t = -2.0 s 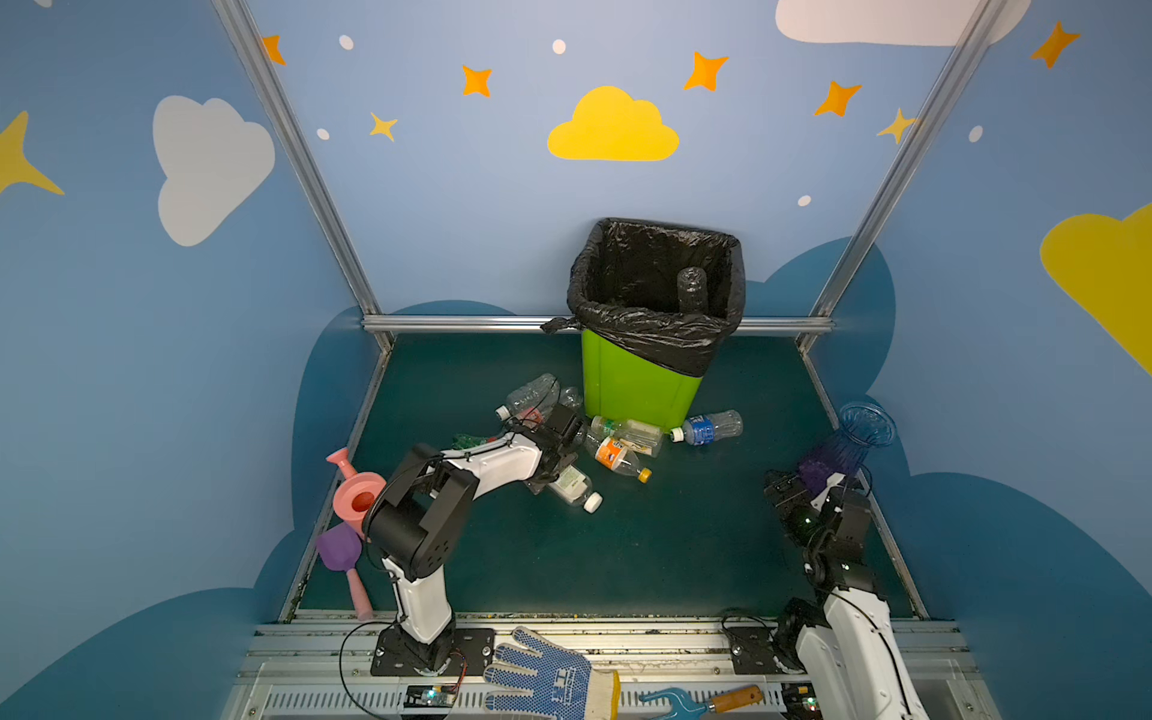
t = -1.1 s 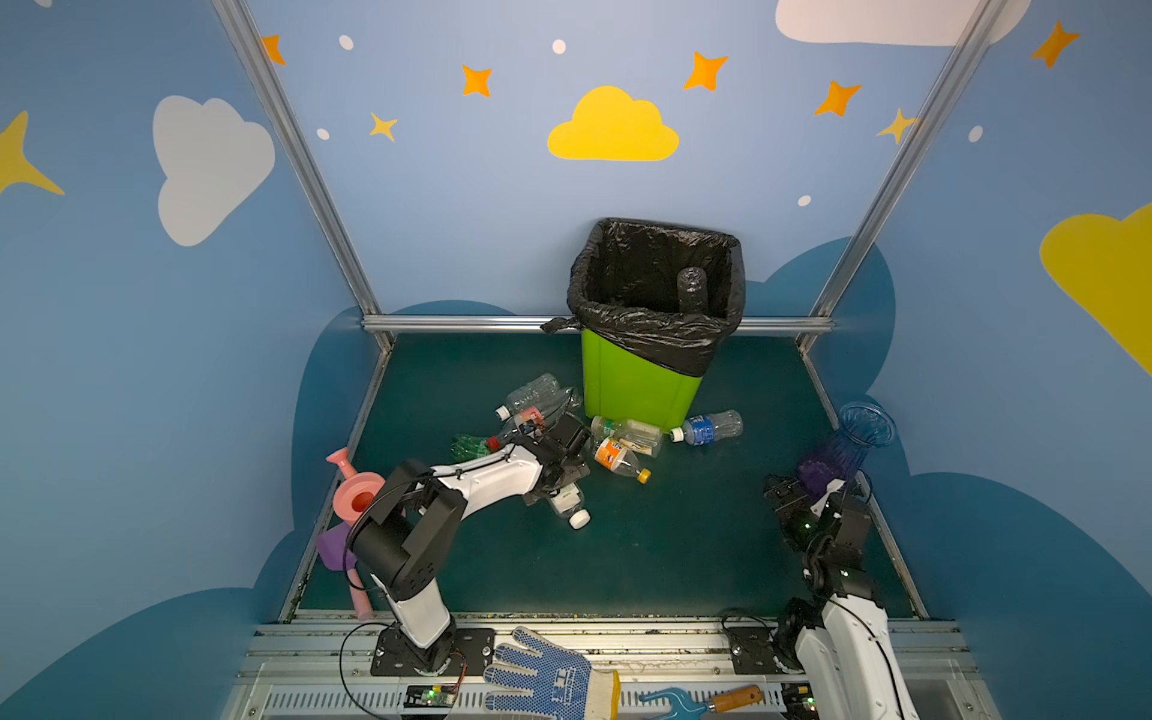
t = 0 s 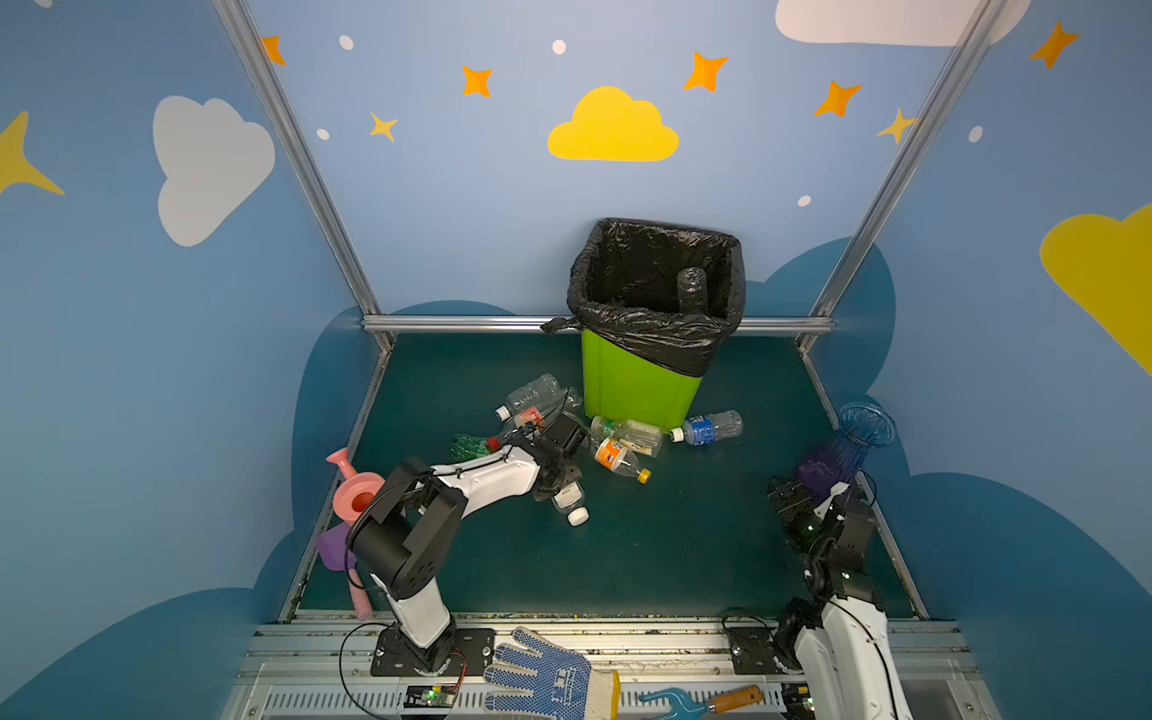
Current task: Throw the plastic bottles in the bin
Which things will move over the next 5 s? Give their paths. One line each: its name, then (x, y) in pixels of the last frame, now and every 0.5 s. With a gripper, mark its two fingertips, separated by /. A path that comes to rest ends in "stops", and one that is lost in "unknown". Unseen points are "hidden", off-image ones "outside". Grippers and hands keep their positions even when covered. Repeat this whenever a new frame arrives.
white-label clear bottle: (567, 495) (495, 340) (603, 207) (655, 306) stops
blue-label clear bottle: (709, 428) (709, 428) (709, 428) (709, 428) (709, 428) (709, 428) (709, 428) (713, 430) (713, 423) (882, 315) hidden
left gripper: (542, 499)/(581, 475) (464, 331)/(502, 313) (587, 194)/(621, 171) (610, 254)/(650, 236) (486, 412)/(515, 400) (479, 432)/(507, 428) (472, 452)/(499, 457) stops
right gripper: (769, 495)/(787, 479) (785, 475)/(808, 459) (787, 461)/(812, 448) (785, 459)/(812, 446) (745, 441)/(774, 432) (736, 445)/(749, 418) (727, 448)/(724, 403) (729, 445)/(716, 409) (733, 437)/(715, 407) (871, 311)/(905, 331) (800, 275)/(846, 292)

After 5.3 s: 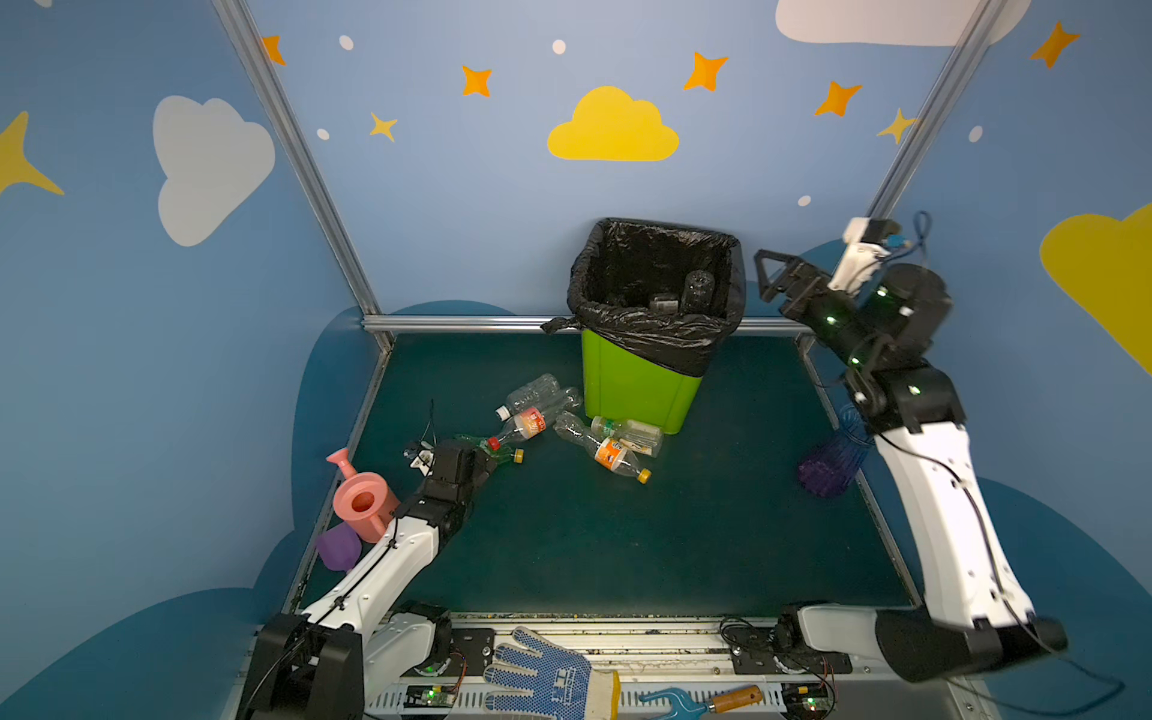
green bottle with yellow cap: (486, 452) (487, 455) (488, 458) (490, 461) (490, 461) (490, 462) (491, 463) (487, 474) stops
left gripper: (466, 448)/(493, 457) (473, 448)/(485, 467) (479, 447)/(476, 476) (486, 446)/(468, 486) (485, 449)/(468, 490) (489, 446)/(464, 488) (495, 442)/(460, 485) (494, 459)/(464, 492) (493, 467)/(459, 502) (497, 464)/(455, 500) (502, 461)/(454, 496)
right gripper: (758, 254)/(810, 268) (763, 317)/(805, 322) (767, 381)/(800, 376) (772, 445)/(796, 430) stops

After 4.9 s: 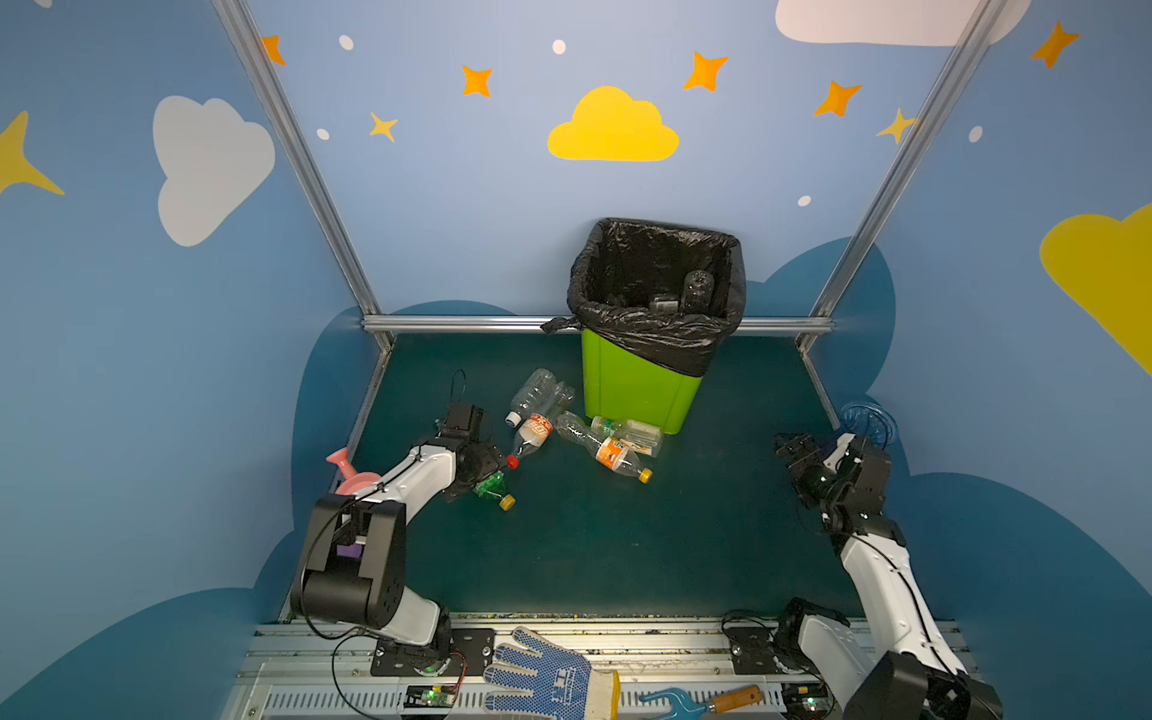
green bottle with yellow cap: (484, 481) (485, 481) (487, 481) (485, 463) (441, 326) hidden hidden hidden hidden hidden hidden
left gripper: (500, 461)/(454, 497) (506, 462)/(456, 491) (505, 463)/(461, 485) (498, 445)/(462, 467) (427, 317)/(433, 306) (419, 236)/(463, 208) (479, 225)/(541, 207) (489, 342)/(525, 330) (514, 411)/(544, 404) (532, 412)/(564, 410) (529, 421)/(567, 424)
right gripper: (776, 446)/(799, 434) (776, 448)/(800, 434) (778, 449)/(802, 435) (781, 450)/(805, 436) (805, 449)/(828, 435) (810, 445)/(836, 431) (795, 439)/(825, 427) (743, 434)/(774, 430) (697, 453)/(722, 441) (710, 463)/(730, 449) (721, 466)/(741, 451)

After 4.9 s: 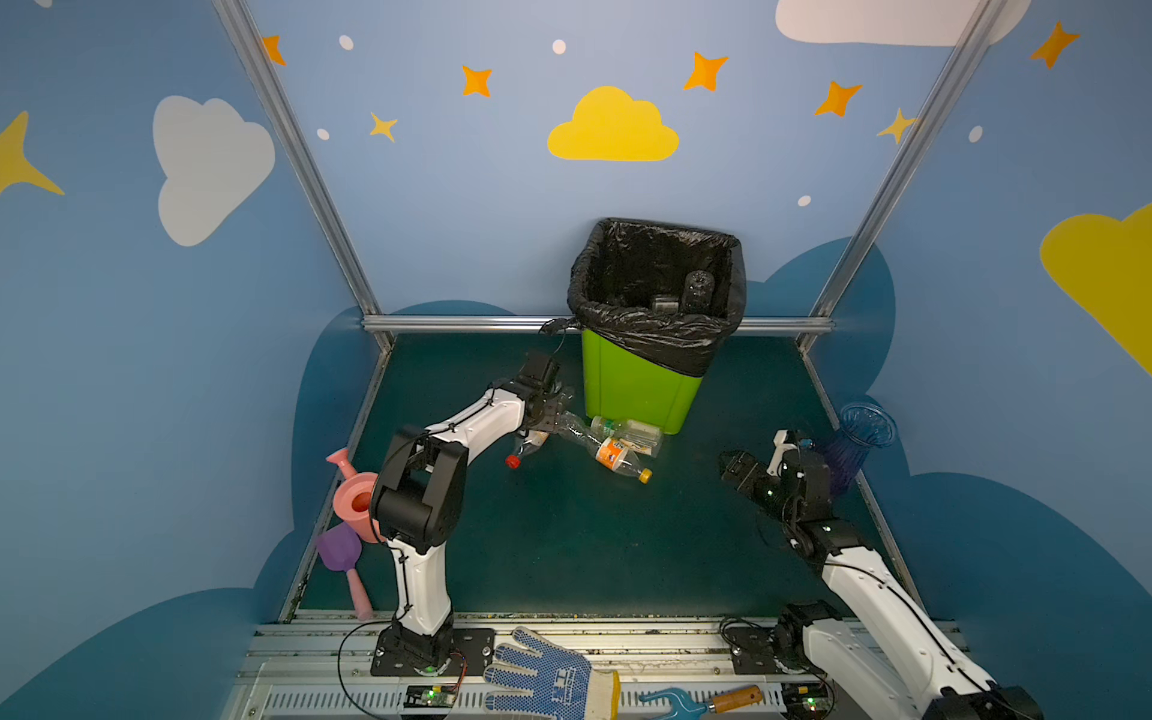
red-capped clear bottle: (540, 423) (540, 425) (539, 434) (537, 444) (536, 456) (535, 472) (535, 472) (535, 472) (522, 423) (432, 238) (644, 283)
left gripper: (529, 419)/(567, 423) (527, 427)/(567, 430) (524, 436)/(562, 439) (520, 446)/(557, 448) (517, 457)/(555, 459) (515, 470)/(556, 473) (522, 459)/(560, 466) (522, 461)/(558, 466) (506, 427)/(538, 428) (429, 257)/(463, 236) (626, 252)/(671, 248)
right gripper: (720, 466)/(740, 452) (724, 466)/(743, 450) (726, 466)/(745, 449) (728, 465)/(748, 449) (730, 465)/(749, 449) (731, 466)/(751, 450) (734, 466)/(754, 452) (738, 468)/(758, 454) (743, 466)/(765, 452) (752, 457)/(778, 446) (756, 457)/(781, 446)

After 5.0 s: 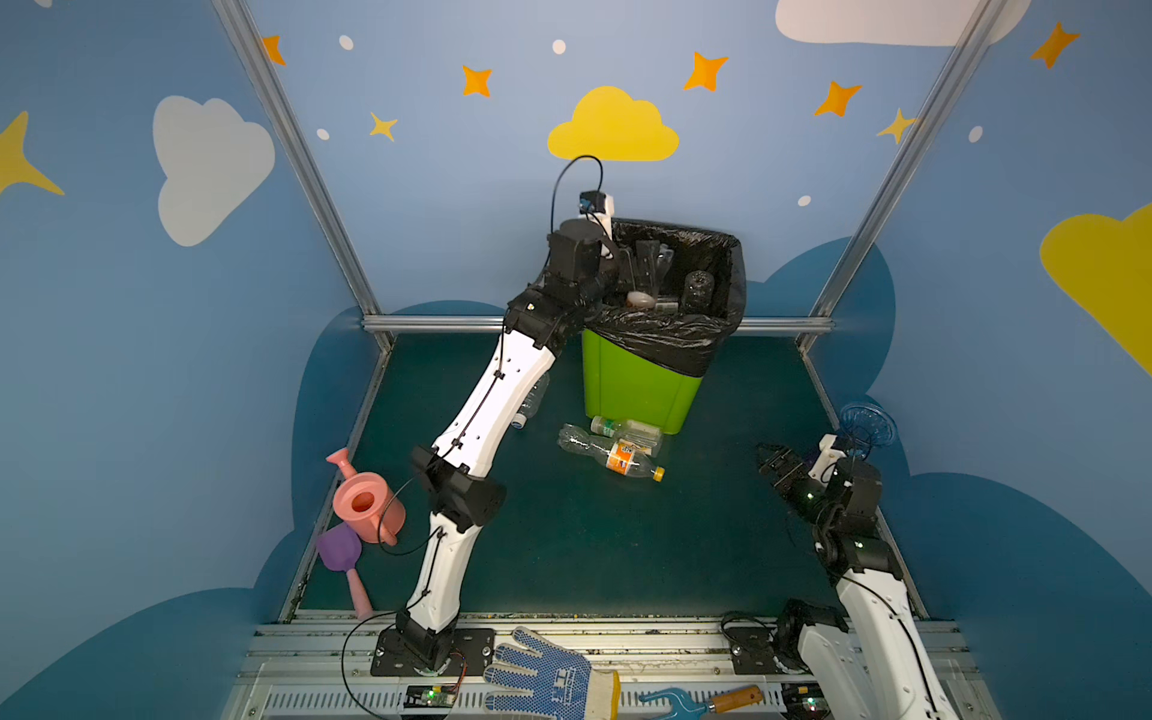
red-capped clear bottle: (644, 283) (666, 306) stops
orange-label bottle with yellow cap: (610, 454) (610, 454) (610, 454) (610, 454) (610, 454) (607, 454) (605, 460) (602, 463) (637, 360) (765, 259) (691, 279)
left gripper: (626, 252)/(671, 248) (493, 265)/(558, 263) (491, 414)/(521, 404) (488, 441)/(516, 442) (485, 449)/(513, 456) (483, 450)/(510, 459) (482, 451)/(508, 460) (481, 452)/(507, 461) (482, 453)/(509, 463) (488, 449)/(515, 461) (494, 427)/(521, 437)
right gripper: (756, 457)/(781, 446) (740, 454)/(765, 445) (670, 467)/(690, 451) (617, 477)/(633, 447) (595, 480)/(610, 445) (588, 481)/(602, 445) (587, 482)/(600, 448) (587, 481)/(600, 449) (617, 391)/(647, 358) (713, 281)/(782, 281) (677, 265)/(722, 265)

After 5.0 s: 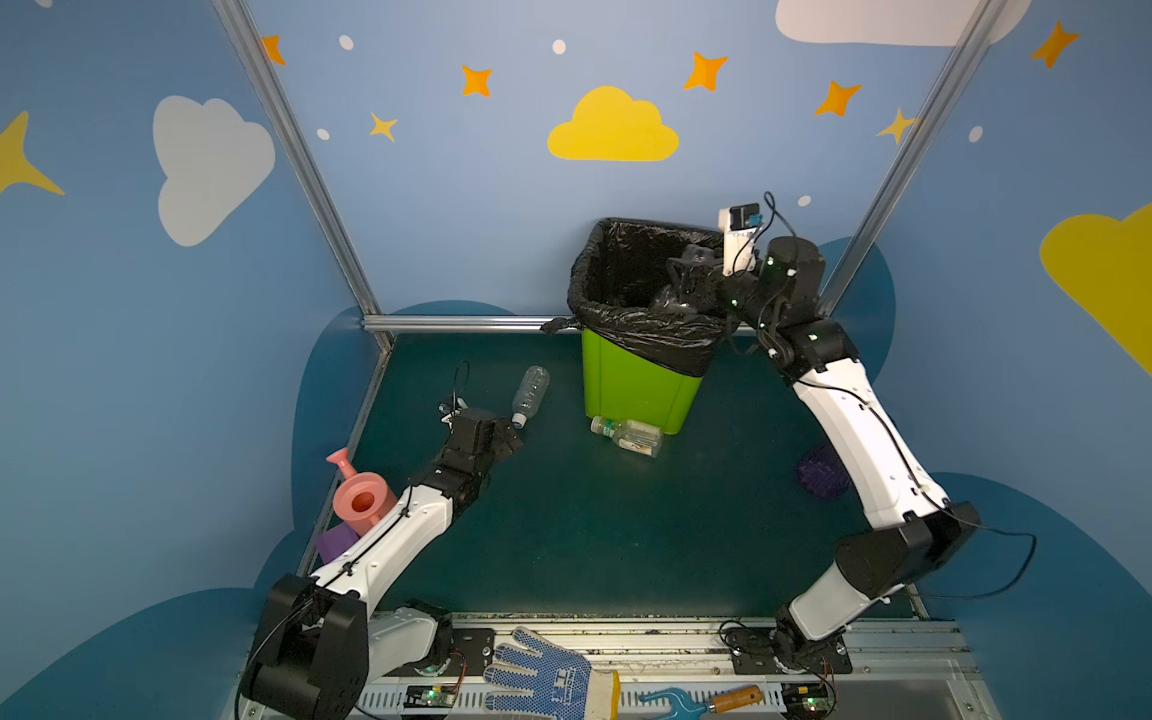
red-capped clear bottle: (666, 306) (666, 306) (666, 306) (666, 306) (666, 306) (666, 306) (666, 306) (663, 307) (645, 309) (616, 308) (616, 308)
orange-label bottle with yellow cap: (691, 279) (695, 286) (695, 286) (695, 286) (695, 286) (695, 286) (695, 286) (693, 289) (681, 295) (655, 301) (655, 301)
unlabelled white-capped bottle: (529, 396) (529, 396) (529, 396) (529, 396) (529, 396) (523, 387) (487, 283) (479, 203) hidden hidden hidden
left gripper: (493, 428)/(520, 439) (508, 403)/(535, 409) (517, 391)/(549, 392) (518, 389)/(554, 387) (518, 391)/(553, 393) (508, 382)/(540, 382) (470, 284)/(501, 272) (511, 229)/(547, 211) (569, 296)/(610, 284) (513, 380)/(538, 371) (516, 434)/(540, 440)
right gripper: (670, 265)/(713, 265) (787, 275)/(850, 275) (778, 396)/(810, 403) (761, 452)/(788, 443) (765, 455)/(790, 445) (767, 455)/(793, 444) (774, 447)/(801, 437) (780, 440)/(808, 432) (762, 441)/(791, 434) (705, 443)/(735, 435) (657, 433)/(684, 420)

